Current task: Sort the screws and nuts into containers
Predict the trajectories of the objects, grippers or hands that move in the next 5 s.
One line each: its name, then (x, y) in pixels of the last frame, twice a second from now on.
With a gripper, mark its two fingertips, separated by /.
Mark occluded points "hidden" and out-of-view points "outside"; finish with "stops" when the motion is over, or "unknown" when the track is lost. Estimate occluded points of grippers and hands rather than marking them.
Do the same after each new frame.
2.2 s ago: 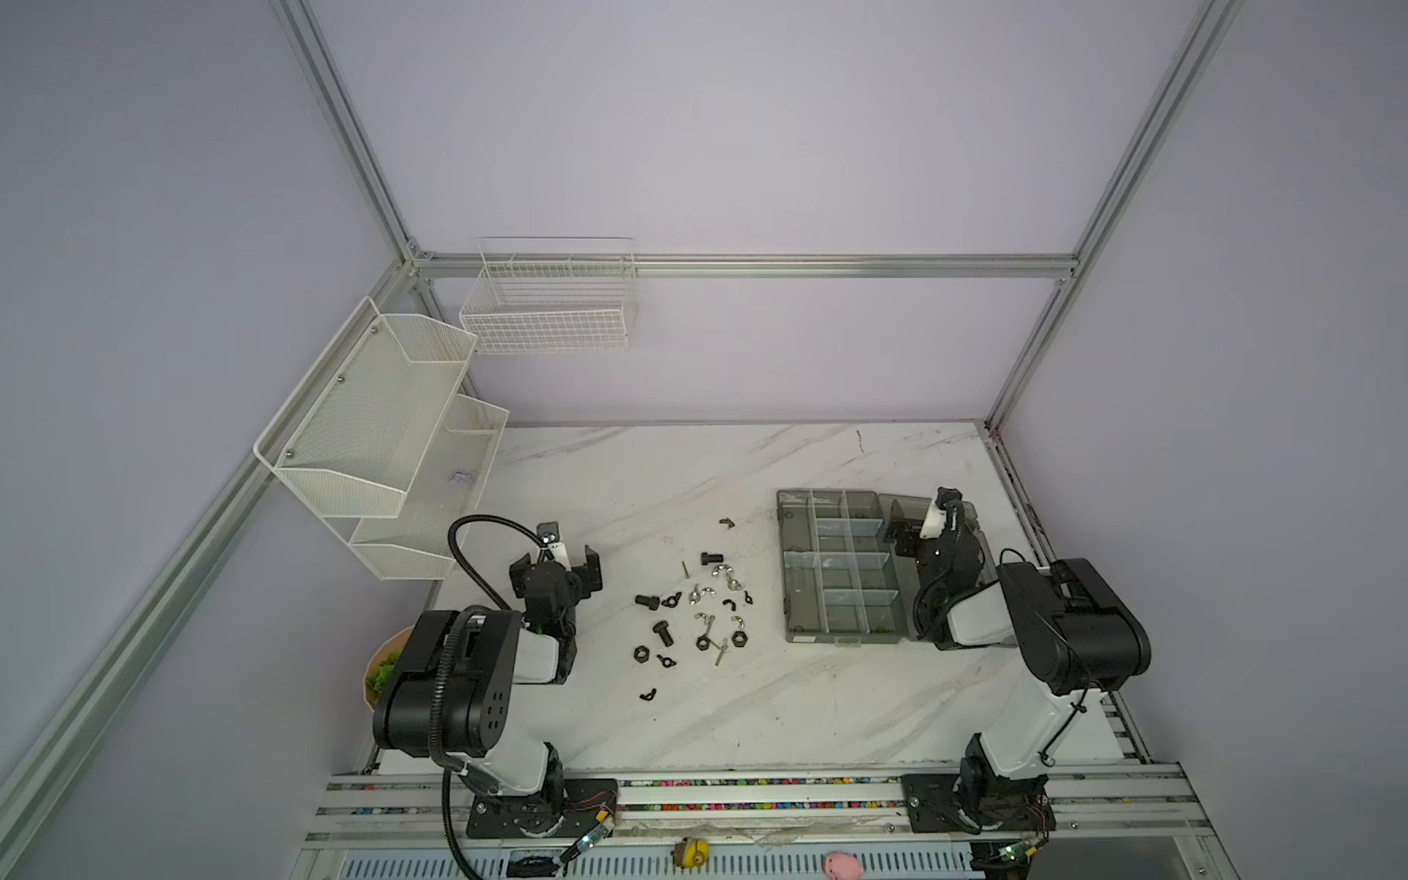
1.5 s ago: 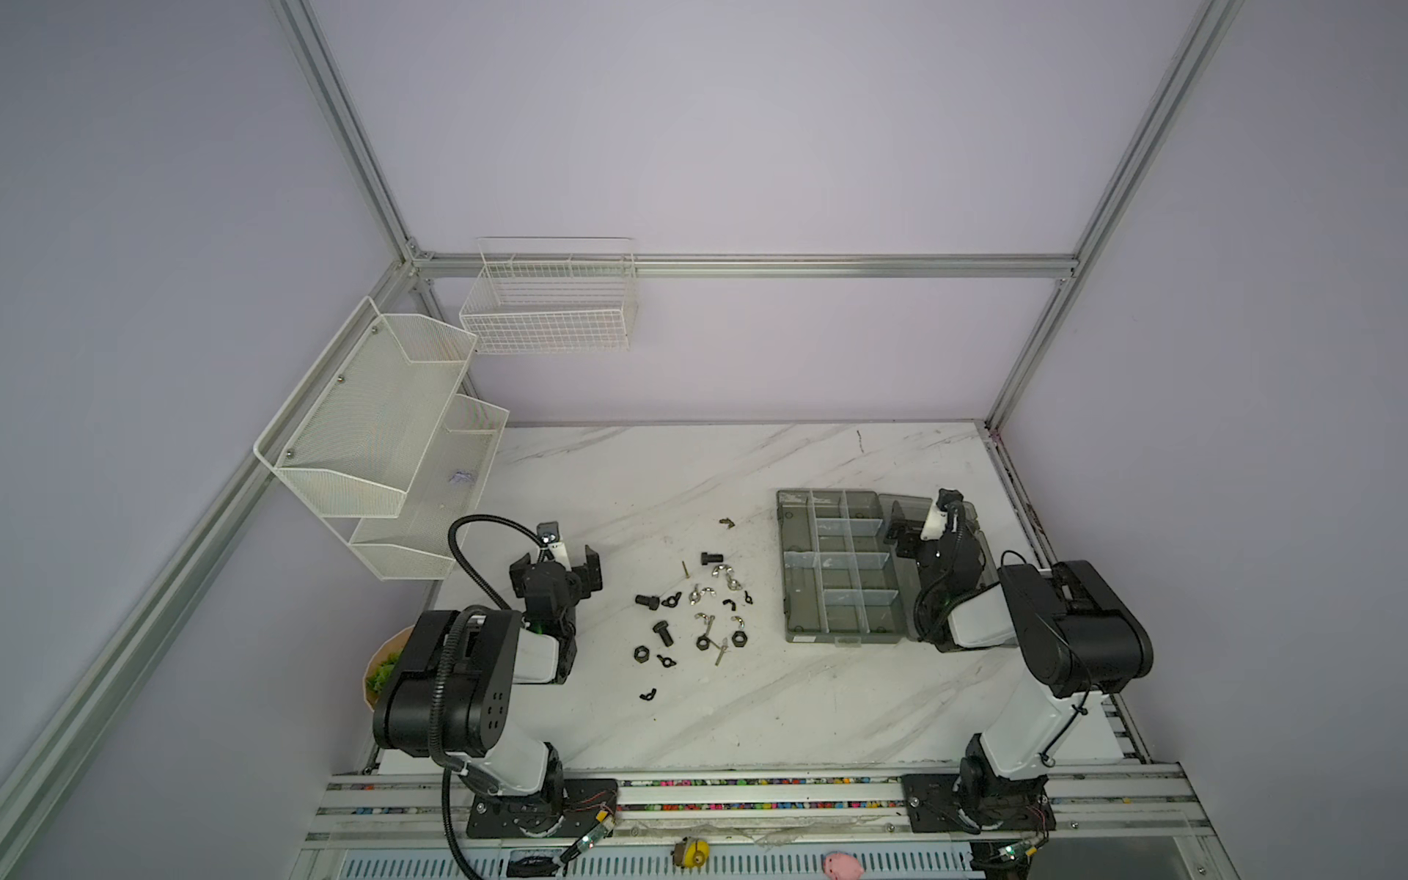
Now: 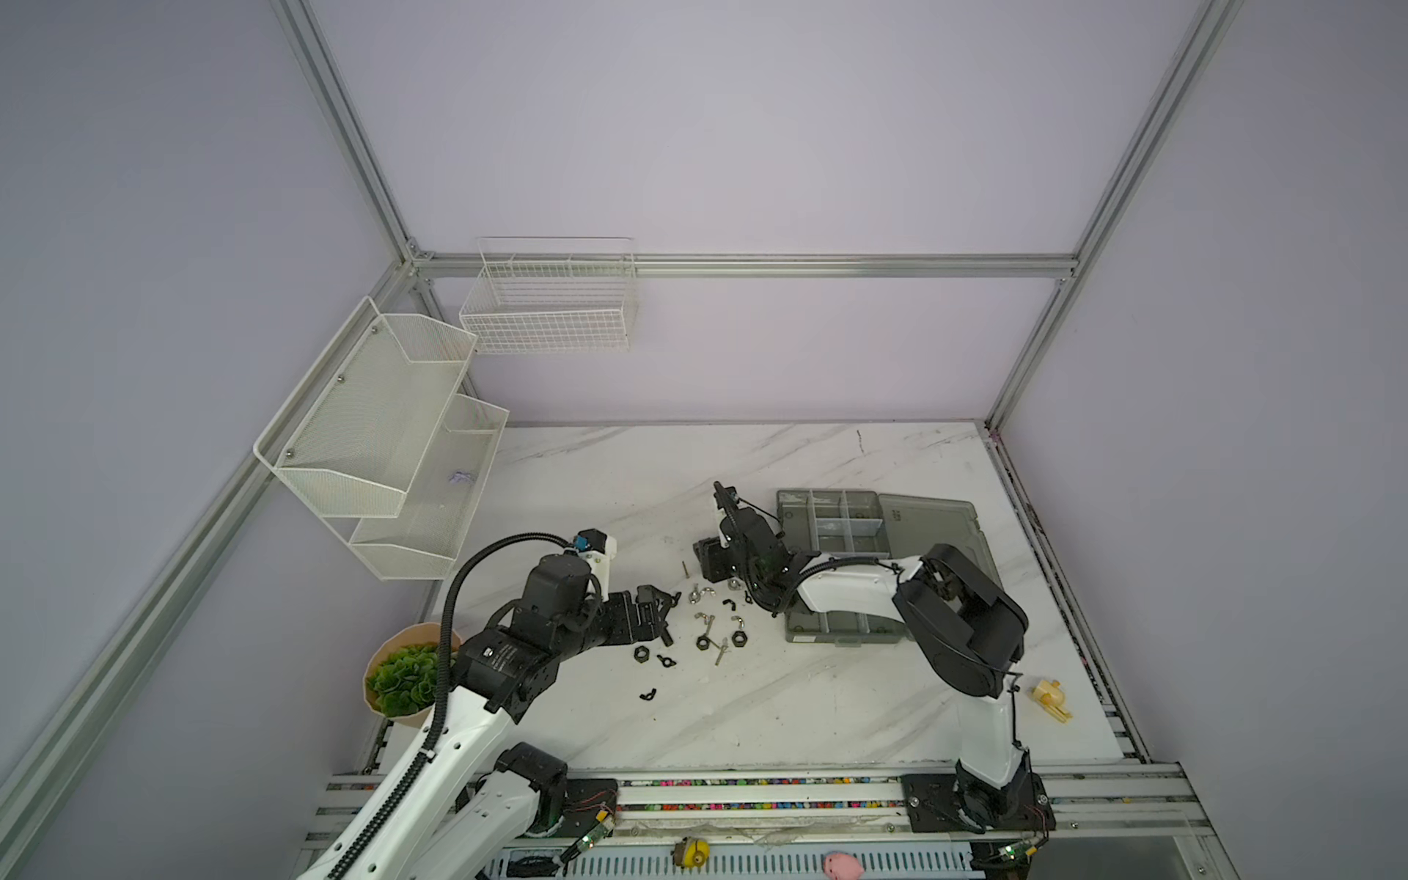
robot's left gripper: (617, 605)/(670, 600) (621, 613)/(673, 608) (621, 612)/(673, 608) (621, 612)/(673, 608) (620, 612)/(672, 607) (632, 598)/(683, 601) (654, 581)/(701, 597) (663, 574)/(706, 600) (680, 541)/(720, 571) (693, 545)/(730, 575) (695, 545)/(731, 576)
robot's right gripper: (697, 546)/(721, 539) (693, 552)/(712, 547) (696, 554)/(719, 550) (700, 557)/(722, 554) (700, 556)/(720, 553) (695, 542)/(714, 539) (712, 519)/(731, 516) (736, 500)/(755, 498) (783, 475)/(804, 476) (799, 489)/(820, 490) (793, 515)/(813, 516)

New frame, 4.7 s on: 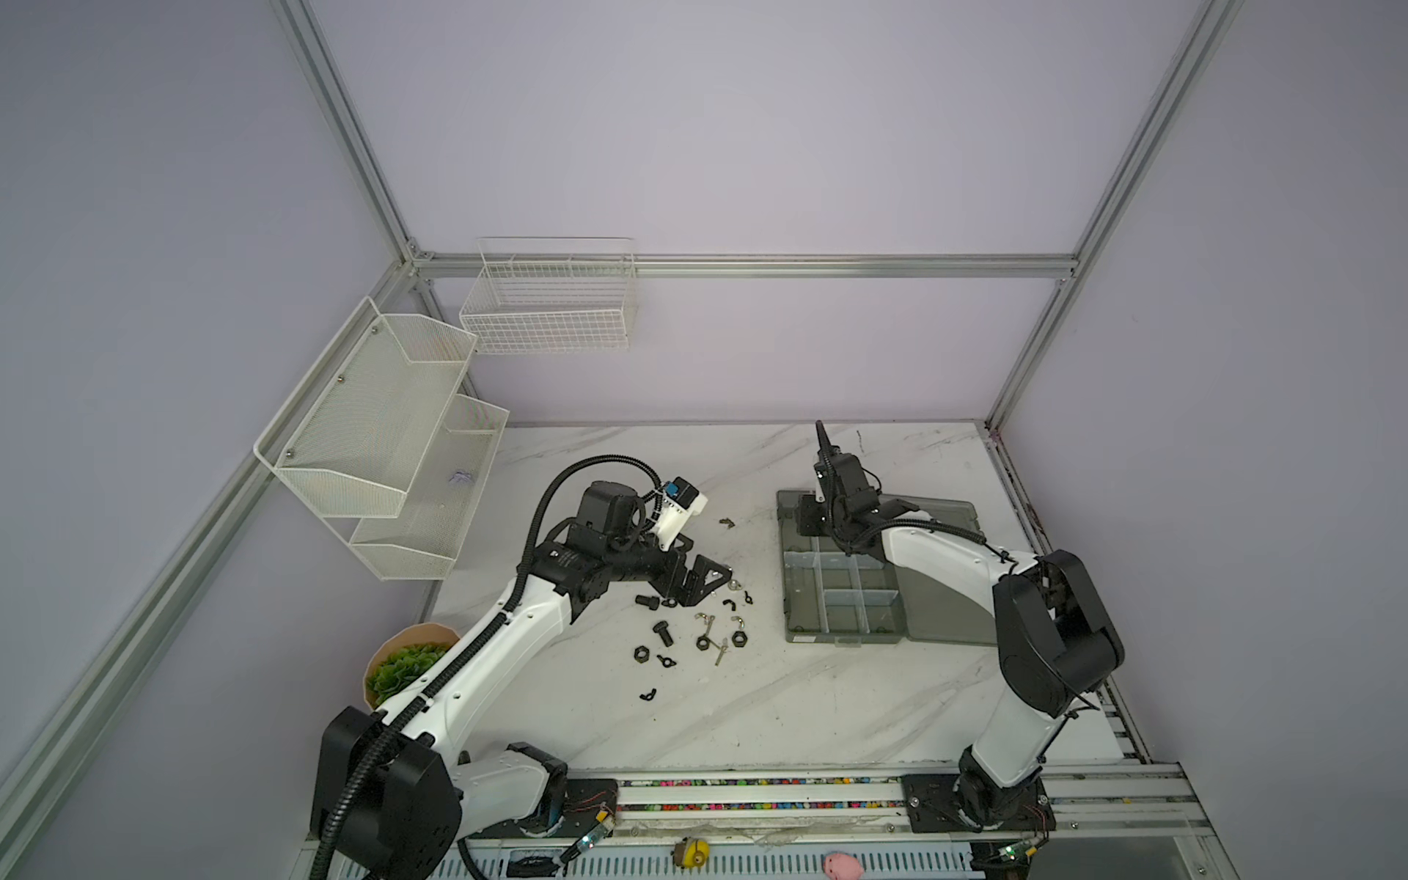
robot's left gripper: (694, 545)/(730, 575) (695, 545)/(731, 576) (694, 544)/(730, 575) (694, 543)/(730, 574) (694, 543)/(730, 575) (695, 544)/(731, 576) (696, 544)/(732, 576) (690, 544)/(728, 575) (623, 597)/(678, 605) (595, 643)/(652, 636) (589, 645)/(647, 636)
robot's right gripper: (796, 510)/(816, 510) (792, 517)/(811, 518) (790, 519)/(809, 519) (785, 519)/(804, 519) (787, 518)/(806, 519) (788, 518)/(807, 519) (786, 517)/(810, 518) (787, 509)/(810, 510) (718, 526)/(743, 522) (634, 599)/(656, 589) (636, 595)/(655, 585)

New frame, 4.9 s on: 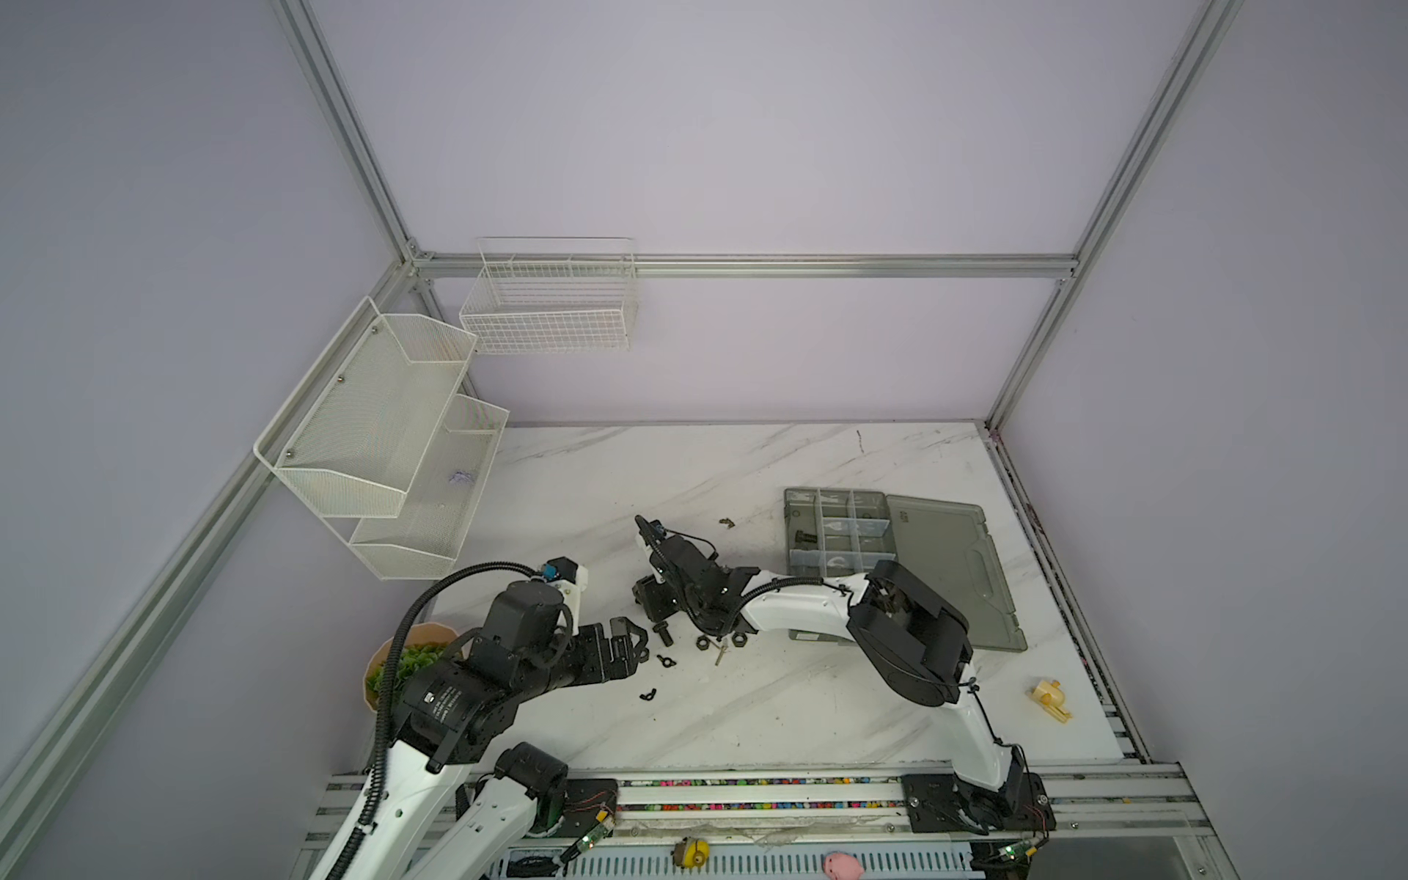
robot's left gripper: (589, 645)/(647, 636) (587, 645)/(645, 636) (586, 644)/(645, 635) (587, 642)/(645, 633) (618, 606)/(672, 606) (662, 572)/(709, 579) (663, 563)/(710, 571) (662, 563)/(709, 570) (653, 565)/(702, 572) (620, 622)/(675, 616) (604, 648)/(660, 636)
robot's right gripper: (634, 592)/(653, 581) (638, 602)/(654, 592) (640, 599)/(651, 593) (634, 587)/(644, 581) (704, 532)/(714, 529) (791, 509)/(802, 509) (794, 528)/(805, 528) (793, 526)/(805, 526) (788, 518)/(805, 517) (694, 566)/(709, 561) (645, 633)/(660, 626)

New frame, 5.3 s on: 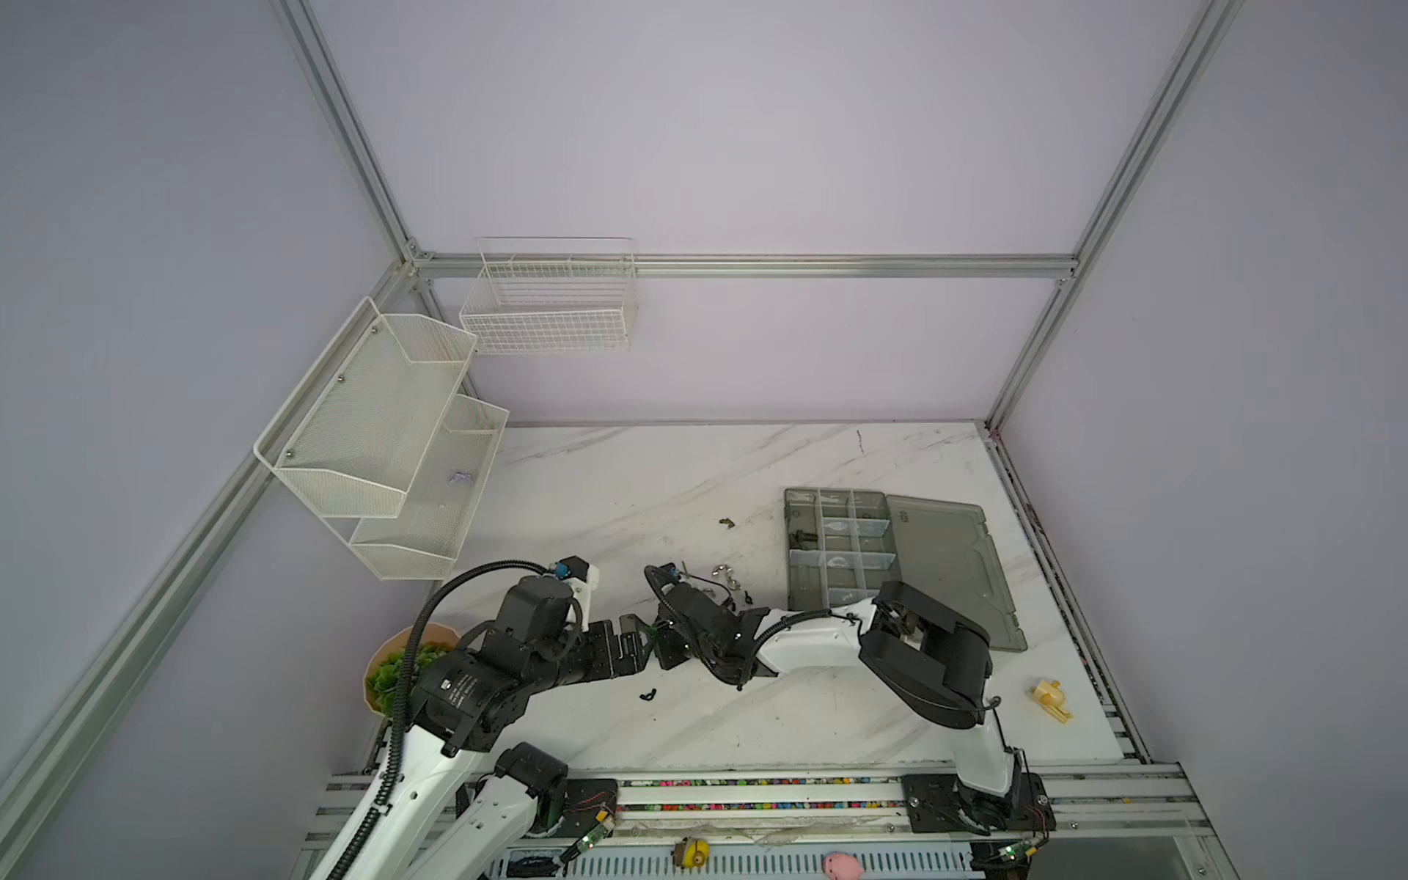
robot's right gripper: (649, 635)/(661, 630) (655, 630)/(667, 625) (653, 616)/(670, 609) (658, 610)/(678, 603) (657, 612)/(681, 605) (659, 615)/(683, 607) (667, 616)/(685, 610) stops

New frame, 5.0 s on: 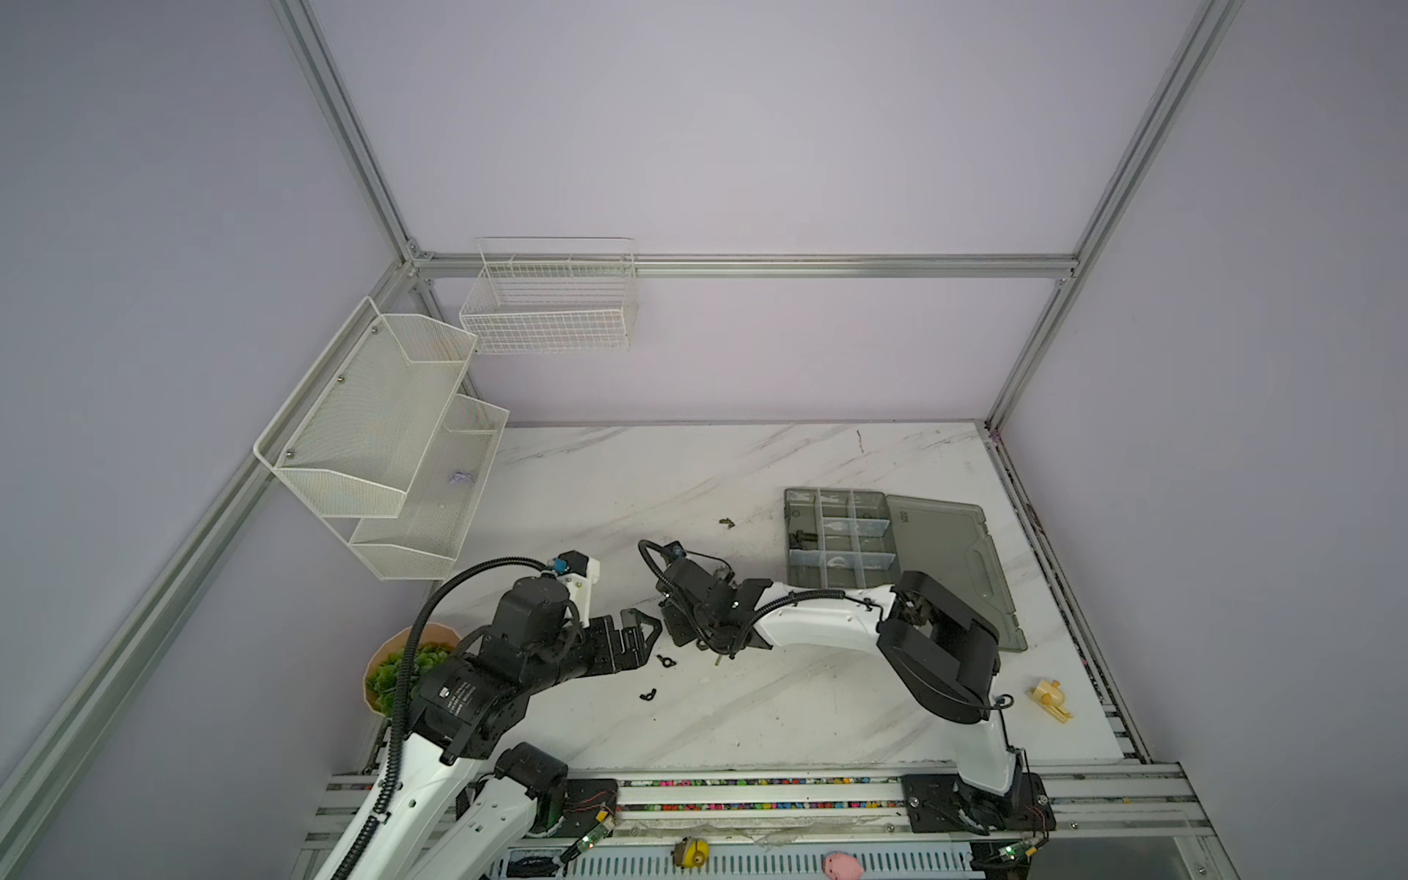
robot's left gripper: (608, 635)/(661, 626) (625, 615)/(677, 609) (646, 598)/(695, 593) (642, 602)/(692, 597) (639, 604)/(690, 599) (633, 611)/(684, 607) (641, 631)/(690, 625) stops
robot's right gripper: (673, 610)/(685, 605) (742, 520)/(755, 519) (800, 514)/(811, 515) (798, 522)/(809, 522) (796, 517)/(813, 516) (796, 504)/(815, 503) (744, 593)/(761, 587) (729, 632)/(742, 627) (732, 636)/(745, 631) (732, 635)/(742, 631) (755, 590)/(765, 587)

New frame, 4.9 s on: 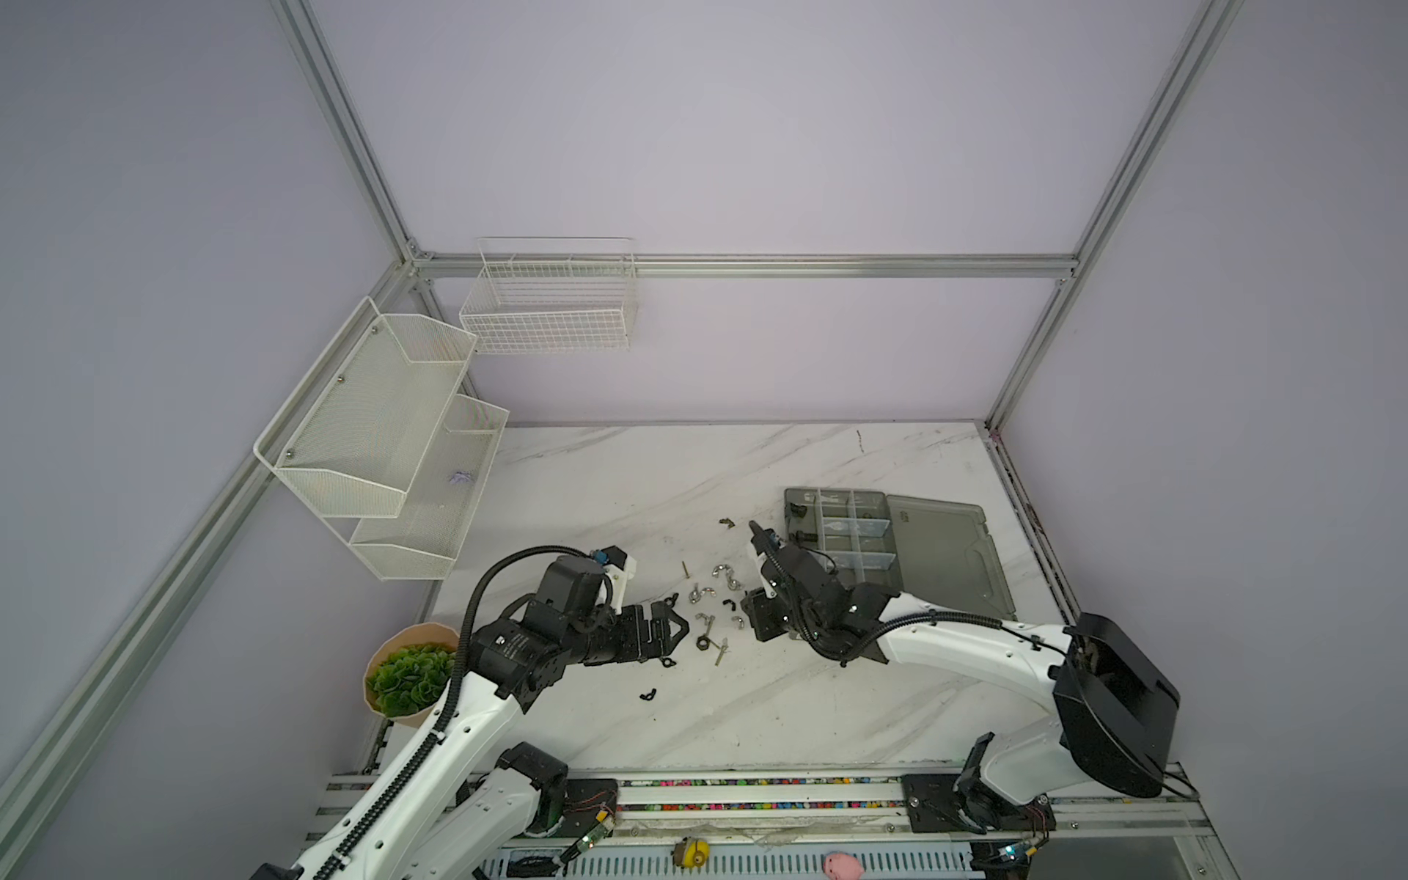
robot's left gripper: (638, 637)/(688, 628) (666, 608)/(713, 606) (710, 566)/(745, 584) (722, 539)/(752, 569) (723, 529)/(752, 563) (721, 526)/(751, 561) (719, 523)/(749, 559) (669, 541)/(717, 558) (606, 610)/(663, 600) (573, 670)/(634, 650) (567, 671)/(629, 650)
robot's right gripper: (746, 604)/(756, 600) (810, 524)/(820, 524) (865, 508)/(876, 510) (869, 500)/(879, 502) (871, 501)/(881, 502) (870, 500)/(882, 502) (864, 491)/(881, 493) (809, 504)/(826, 504) (709, 581)/(727, 575) (627, 645)/(642, 632) (631, 657)/(645, 644)

